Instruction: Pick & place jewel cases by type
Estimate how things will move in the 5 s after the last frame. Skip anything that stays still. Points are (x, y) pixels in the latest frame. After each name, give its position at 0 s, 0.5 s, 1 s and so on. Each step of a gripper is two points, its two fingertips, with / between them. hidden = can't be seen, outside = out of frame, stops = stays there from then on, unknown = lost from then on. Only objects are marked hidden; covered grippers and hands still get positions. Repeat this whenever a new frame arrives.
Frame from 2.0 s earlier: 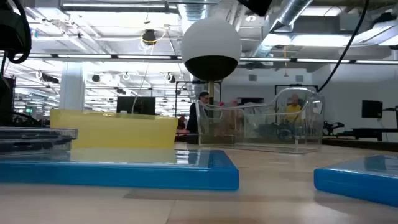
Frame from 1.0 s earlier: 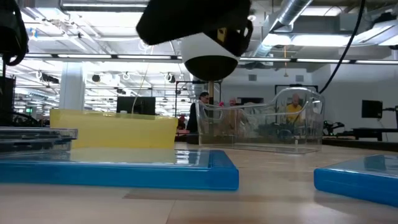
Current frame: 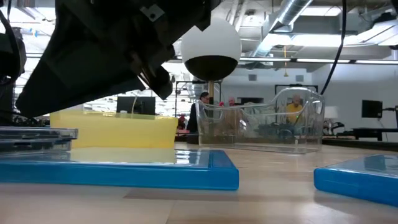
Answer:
clear jewel case with black tray: (26, 134) (26, 134) (26, 134) (25, 132) (21, 132) (19, 127) (23, 102) (27, 95) (29, 102) stops
clear jewel case with black tray: (21, 147) (21, 147) (21, 147) (20, 147) (14, 148) (8, 148) (5, 148) stops
robot's right gripper: (28, 106)/(28, 106) (36, 111)/(36, 111) (16, 140)/(16, 140) (17, 146)/(17, 146) (10, 142)/(10, 143) (16, 136)/(16, 136) (25, 128)/(26, 128) (11, 109)/(11, 109) (0, 107)/(10, 111) outside/(15, 100) (4, 89)/(19, 93)

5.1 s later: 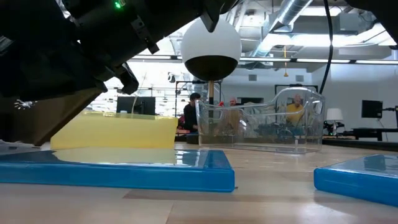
clear jewel case with black tray: (29, 101) (39, 96) (40, 95) (48, 89) (67, 75) (89, 68) (109, 71) (113, 71) (111, 74) (107, 81) (100, 95)
robot's left gripper: outside (5, 116)/outside (26, 105)/(8, 88) (41, 95)/(23, 79) (73, 84)/(62, 75) (92, 61)/(88, 58) (105, 70)/(108, 68) (112, 67)/(115, 66) (112, 67)/(117, 65) (104, 77)/(112, 75) (94, 91)/(104, 90)
robot's right gripper: (6, 89)/(21, 93) (5, 78)/(20, 82) (5, 61)/(19, 66) (16, 64)/(28, 68) (53, 64)/(62, 66) (83, 58)/(87, 60) (105, 70)/(106, 72) (109, 62)/(110, 64) (108, 61)/(108, 61) (101, 68)/(101, 69) (93, 83)/(93, 83)

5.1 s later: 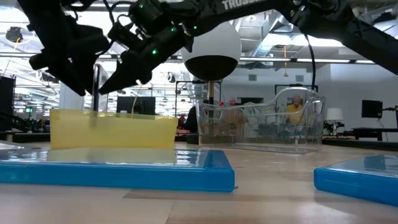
clear jewel case with black tray: (98, 98) (96, 100) (93, 102) (98, 124) (101, 144) stops
robot's left gripper: (91, 94)/(101, 93) (92, 94)/(101, 92) (90, 95)/(99, 93) (89, 96)/(98, 94) (95, 90)/(101, 87) (82, 77)/(82, 70) (25, 74)/(16, 65) outside outside outside outside
robot's right gripper: (91, 88)/(92, 88) (93, 96)/(94, 96) (100, 102)/(100, 101) (126, 118)/(127, 117) (134, 104)/(135, 103) (151, 63)/(152, 65) (118, 48)/(122, 53) (70, 40)/(80, 46) (17, 66)/(31, 71) outside/(14, 118) (5, 125)/(20, 128)

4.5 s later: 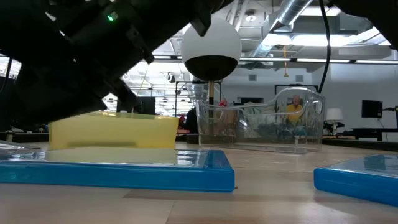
clear jewel case with black tray: (4, 148) (4, 148) hidden hidden hidden (1, 122) (2, 116) (3, 113) (5, 111) (7, 108) (10, 106)
robot's left gripper: outside outside outside outside outside outside outside outside (3, 106)/outside (19, 97)/(8, 85) (35, 88)/(27, 77)
robot's right gripper: outside/(15, 119) (6, 123)/(21, 126) outside/(11, 158) outside/(14, 157) outside/(13, 149) outside/(8, 122) outside/(2, 110) outside/(2, 99) outside/(4, 98) outside/(3, 96) (3, 98)/(3, 98)

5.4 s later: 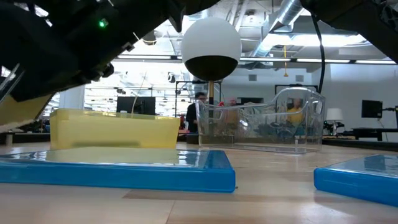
clear jewel case with black tray: (17, 100) (41, 70) (63, 83) (85, 95) (103, 111) (99, 139) stops
robot's left gripper: (47, 73)/(41, 62) (74, 47)/(72, 42) (101, 53)/(103, 53) (109, 57)/(112, 60) (114, 79)/(118, 81) (112, 82)/(117, 84) (83, 67)/(85, 64) (18, 67)/(15, 61) (18, 59)/(11, 52) (23, 58)/(17, 50) (23, 61)/(18, 55)
robot's right gripper: (16, 87)/(17, 87) (48, 59)/(48, 59) (88, 64)/(88, 64) (99, 72)/(99, 72) (114, 89)/(114, 89) (117, 93)/(117, 93) (123, 53)/(123, 53) (101, 26)/(101, 26) outside outside outside

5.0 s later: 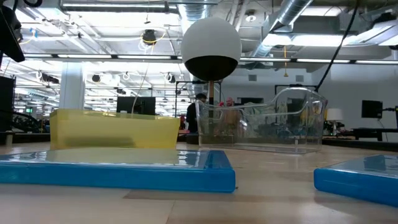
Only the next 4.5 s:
blue Blu-ray case: (106, 169) (106, 169) (106, 169) (106, 169) (106, 169) (106, 169) (135, 169) (172, 169) (203, 169) (211, 168)
slim transparent jewel case: hidden hidden hidden hidden hidden hidden hidden hidden (70, 152) (95, 151)
robot's left gripper: (23, 61)/(18, 55) (32, 58)/(29, 52) (27, 60)/(24, 53) outside outside outside (10, 144)/(0, 152) (75, 145)/(76, 153) (99, 144)/(104, 150) (117, 140)/(126, 144)
robot's right gripper: outside outside outside outside outside outside outside (191, 61)/(191, 61) (174, 139)/(174, 139) (186, 150)/(186, 150)

